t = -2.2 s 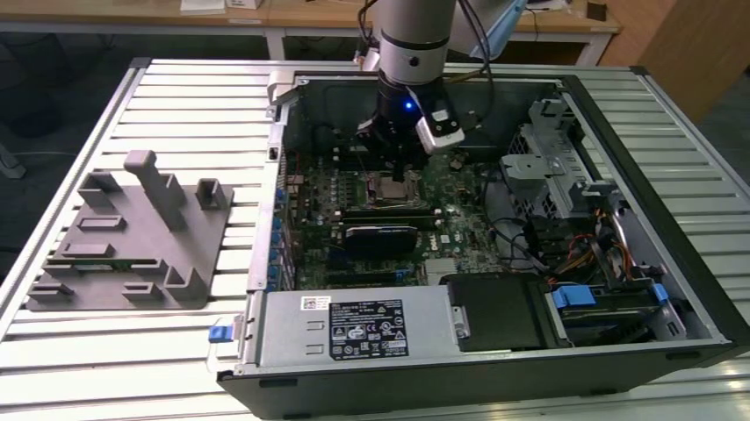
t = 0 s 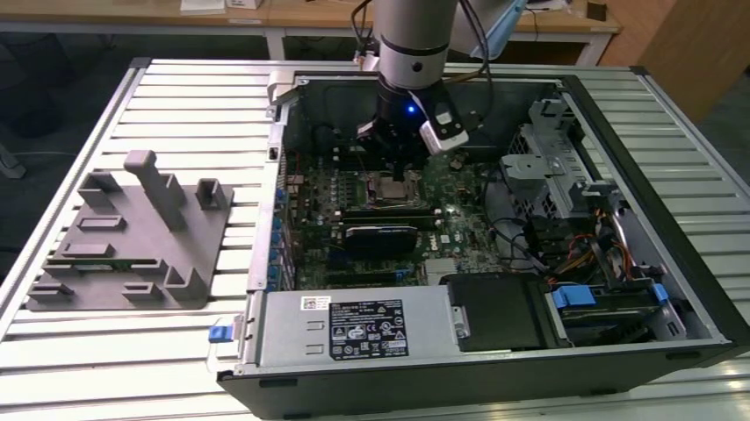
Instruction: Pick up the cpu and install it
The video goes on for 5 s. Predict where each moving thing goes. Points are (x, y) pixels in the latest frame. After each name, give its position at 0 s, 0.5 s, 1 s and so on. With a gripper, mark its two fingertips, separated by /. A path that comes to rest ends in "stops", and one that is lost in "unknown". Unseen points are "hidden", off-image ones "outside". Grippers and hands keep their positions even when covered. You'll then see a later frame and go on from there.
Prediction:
gripper: (397, 177)/(396, 177) (395, 178)/(395, 178) (391, 179)/(391, 179) (389, 181)/(388, 181) (383, 181)/(382, 181) (378, 183)/(377, 183) (375, 185)/(375, 185) stops

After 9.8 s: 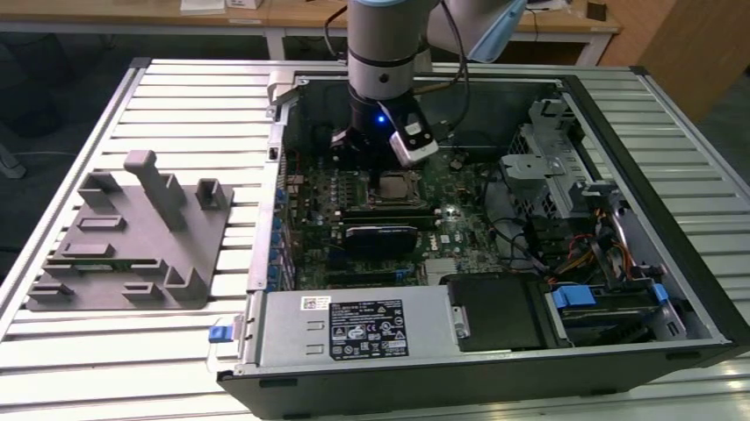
gripper: (374, 184)/(374, 184) (374, 180)/(374, 180) (375, 176)/(374, 176) (375, 175)/(375, 175) (376, 175)/(376, 175) (380, 175)/(379, 175) (387, 175)/(386, 175) (392, 175)/(391, 175) stops

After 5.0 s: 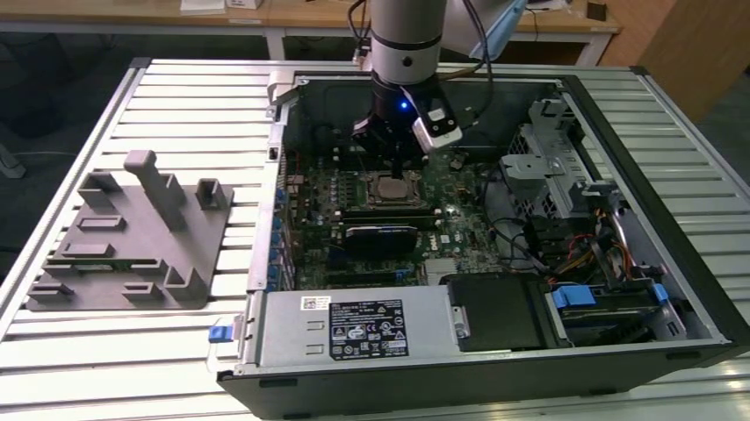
gripper: (396, 175)/(396, 175) (396, 175)/(396, 175) (396, 175)/(396, 175) (394, 175)/(394, 175) (388, 175)/(387, 175) (381, 175)/(381, 175) (372, 175)/(372, 175) (363, 175)/(363, 175) (356, 176)/(355, 175) stops

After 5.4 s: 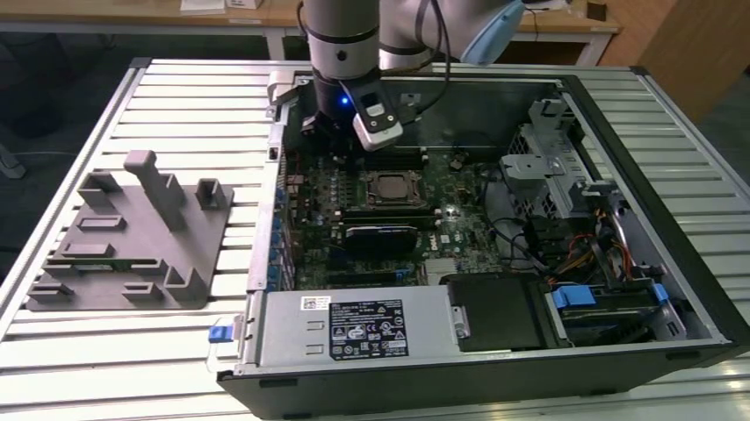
gripper: (352, 172)/(352, 172) (352, 170)/(352, 170) (349, 169)/(349, 169) (346, 166)/(346, 166) (345, 160)/(345, 160) (344, 154)/(344, 154) (344, 152)/(344, 152) (344, 149)/(344, 149) (347, 149)/(347, 149) (354, 149)/(354, 149) (363, 149)/(363, 149)

